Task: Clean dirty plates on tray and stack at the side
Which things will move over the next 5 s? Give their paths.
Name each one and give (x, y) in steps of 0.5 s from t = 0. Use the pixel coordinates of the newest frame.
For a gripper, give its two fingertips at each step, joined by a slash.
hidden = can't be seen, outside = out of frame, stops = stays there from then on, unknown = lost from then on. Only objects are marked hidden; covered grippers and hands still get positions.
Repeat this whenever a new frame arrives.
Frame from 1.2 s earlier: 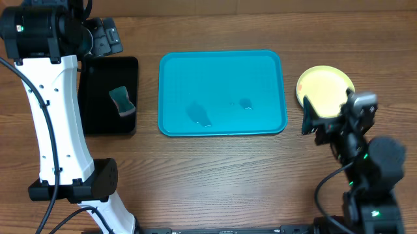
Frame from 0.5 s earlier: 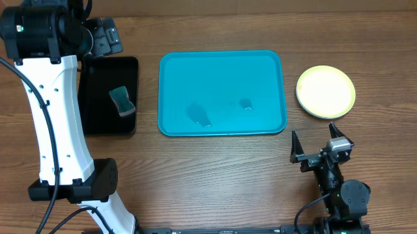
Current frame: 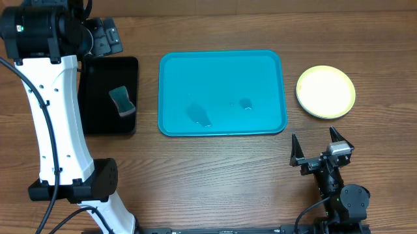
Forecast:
robot's left gripper: (69, 55)/(111, 42) (69, 55)/(111, 42) (69, 55)/(111, 42) (70, 37)/(114, 27) (95, 97)/(135, 94) (113, 132)/(147, 131) (113, 139)/(147, 137) stops

